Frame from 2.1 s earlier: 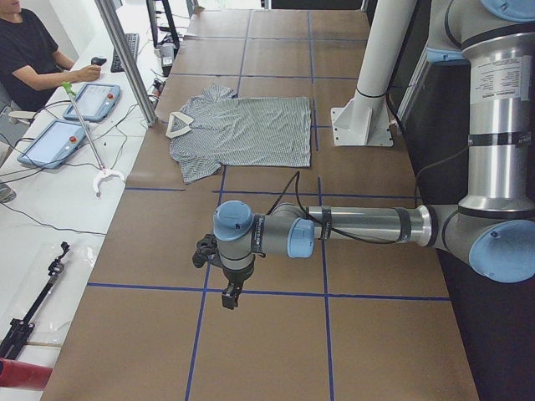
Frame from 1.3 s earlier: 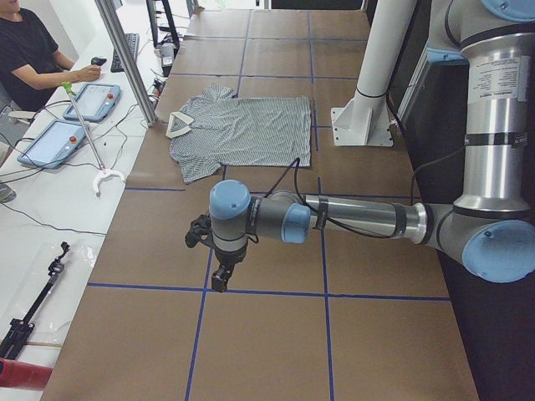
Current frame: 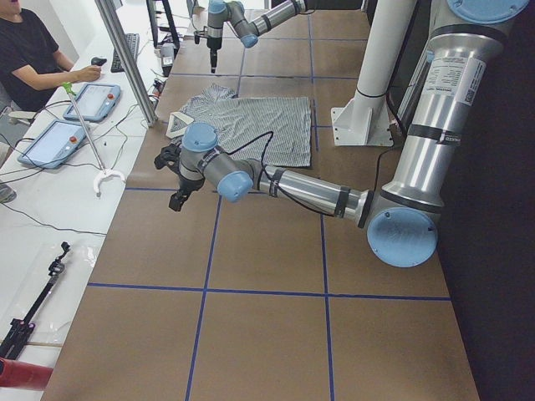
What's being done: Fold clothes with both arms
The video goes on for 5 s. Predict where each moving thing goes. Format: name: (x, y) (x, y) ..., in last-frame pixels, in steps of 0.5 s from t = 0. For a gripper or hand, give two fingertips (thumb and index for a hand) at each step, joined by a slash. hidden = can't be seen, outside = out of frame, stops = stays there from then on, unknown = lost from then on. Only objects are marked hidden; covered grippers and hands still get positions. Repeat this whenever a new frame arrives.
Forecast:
human hand (person's right) on the left: (95, 67)/(101, 69) (95, 67)/(101, 69) (95, 67)/(101, 69) (95, 67)/(101, 69) (95, 67)/(101, 69) (95, 67)/(101, 69) (91, 61)/(96, 64) (78, 47)/(84, 49) (64, 33)/(69, 34) (41, 19)/(44, 16) (28, 12)/(30, 7)
robot's left gripper: (178, 209)/(195, 190) (175, 200)/(190, 181) (175, 199)/(190, 180) (174, 198)/(189, 179) (174, 198)/(189, 179) (173, 197)/(187, 178) (173, 199)/(187, 179) (173, 198)/(187, 178) (177, 193)/(189, 173) (192, 179)/(197, 161) (189, 184)/(190, 168)
robot's right gripper: (214, 75)/(213, 67) (212, 87)/(211, 78) (213, 89)/(212, 80) (214, 89)/(213, 82) (213, 87)/(213, 86) (214, 86)/(214, 86) (213, 93)/(213, 93) (208, 106)/(208, 105) (208, 108)/(207, 101) (219, 93)/(222, 84) (227, 80)/(231, 72)

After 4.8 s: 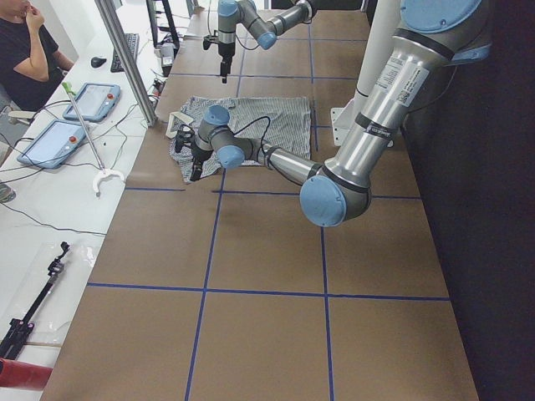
robot's left gripper: (192, 181)/(194, 164) (187, 185)/(188, 169) (185, 184)/(187, 169) (185, 185)/(187, 172) (186, 186)/(188, 174) (187, 177)/(187, 177) (186, 158)/(186, 158) (200, 142)/(200, 142) (203, 135)/(203, 135) (197, 134)/(197, 133) (197, 134)/(198, 123)
robot's right gripper: (226, 83)/(229, 75) (227, 76)/(230, 68) (225, 68)/(228, 60) (224, 67)/(227, 59) (224, 67)/(227, 59) stops

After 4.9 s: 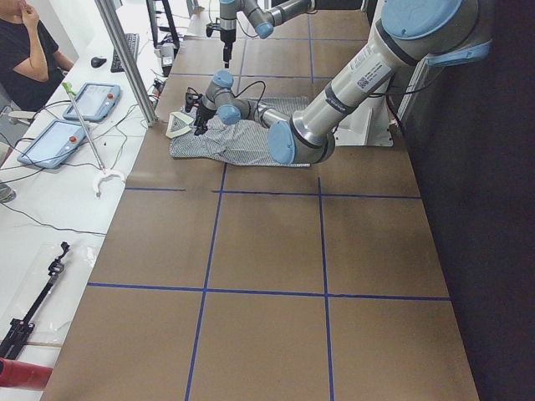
robot's left gripper: (197, 134)/(197, 126) (209, 137)/(211, 121) (229, 137)/(232, 121) (242, 136)/(247, 118) (243, 134)/(247, 117) (243, 133)/(248, 116) (243, 134)/(247, 117) (243, 136)/(247, 119) (264, 146)/(263, 129) (298, 161)/(293, 145) (308, 168)/(303, 153)
robot's right gripper: (228, 69)/(230, 61) (234, 71)/(236, 63) (264, 81)/(266, 73) (293, 97)/(297, 89) (301, 101)/(304, 92) (303, 102)/(306, 93) (305, 102)/(306, 99) (306, 99)/(306, 99) (305, 95)/(305, 95) stops

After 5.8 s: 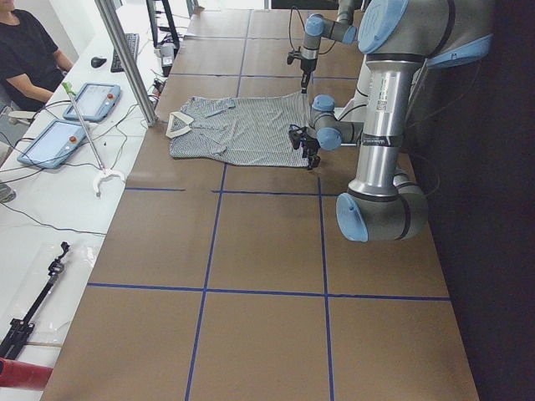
striped polo shirt: (241, 130) (241, 130) (249, 127) (259, 125) (268, 123) (258, 124) (249, 126) (244, 127) (240, 128) stops
human hand (person's right) on the left: outside outside outside outside (62, 27)/(67, 26) (63, 27)/(67, 26) (63, 28)/(67, 26) (61, 28)/(63, 24) (57, 28)/(59, 21) (55, 28)/(56, 19) (54, 28)/(55, 18)
robot's left gripper: (308, 169)/(305, 160) (307, 162)/(307, 161) (311, 148)/(311, 148) (333, 134)/(332, 133) (340, 128)/(340, 128) (306, 123)/(306, 122) (265, 132)/(265, 132) (239, 140)/(239, 140) (215, 153)/(215, 153) (210, 160)/(210, 159) (209, 154)/(209, 154)
robot's right gripper: (304, 94)/(304, 94) (304, 94)/(304, 93) (307, 88)/(307, 88) (324, 76)/(324, 76) (320, 74)/(320, 73) (289, 74)/(289, 74) (258, 76)/(258, 76) (232, 79)/(232, 79) (218, 87)/(218, 87) stops

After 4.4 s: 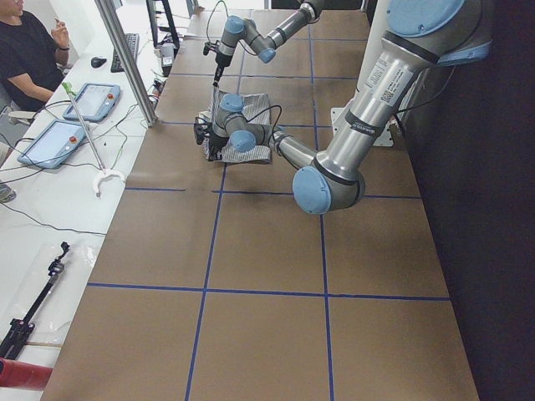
striped polo shirt: (237, 129) (237, 129) (237, 129) (237, 129) (237, 129) (237, 129) (237, 129) (237, 129) (238, 129) (241, 128) (252, 123)
human hand (person's right) on the left: (55, 28)/(56, 19) (55, 28)/(55, 18) (56, 27)/(59, 20) (58, 25)/(66, 23) (58, 26)/(66, 23) (58, 27)/(64, 23) (56, 28)/(61, 21) (54, 29)/(57, 18) (56, 28)/(61, 21) stops
robot's left gripper: (211, 161)/(211, 160) (209, 155)/(209, 155) (210, 155)/(209, 152) (213, 155)/(209, 139) (218, 145)/(214, 127) (221, 142)/(217, 125) (221, 142)/(217, 124) (221, 142)/(218, 124) stops
robot's right gripper: (215, 87)/(215, 87) (214, 87)/(214, 86) (215, 88)/(215, 86) (217, 89)/(219, 82) (242, 90)/(246, 84) (258, 98)/(261, 90) (263, 102)/(266, 94) (264, 102)/(267, 95) (266, 102)/(267, 99) (268, 100)/(268, 99) (292, 92)/(292, 92)

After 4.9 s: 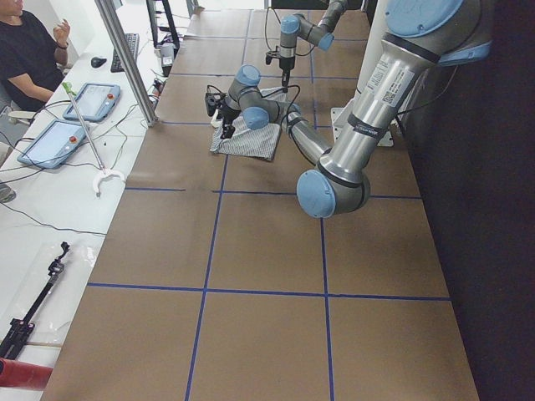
striped polo shirt: (247, 124) (272, 116) (281, 114) (287, 112) (292, 111) (292, 111) (292, 111) (292, 111) (289, 112) (285, 114) (283, 114)
human hand (person's right) on the left: (56, 28)/(62, 23) (56, 28)/(62, 23) (58, 28)/(63, 24) (60, 29)/(65, 26) (60, 32)/(64, 30) (56, 37)/(61, 35) outside outside outside outside outside
robot's left gripper: (222, 139)/(219, 121) (228, 139)/(225, 121) (237, 137)/(233, 119) (274, 133)/(268, 118) (307, 142)/(297, 129) (311, 145)/(301, 133) (310, 147)/(301, 135) (308, 149)/(300, 139) (304, 145)/(303, 143) (295, 141)/(294, 141) (268, 144)/(267, 144)
robot's right gripper: (285, 93)/(285, 93) (320, 89)/(320, 89) (334, 87)/(333, 84) (316, 83)/(318, 76) (300, 77)/(303, 70) (297, 75)/(301, 69) (297, 75)/(300, 69) (296, 75)/(300, 69) stops

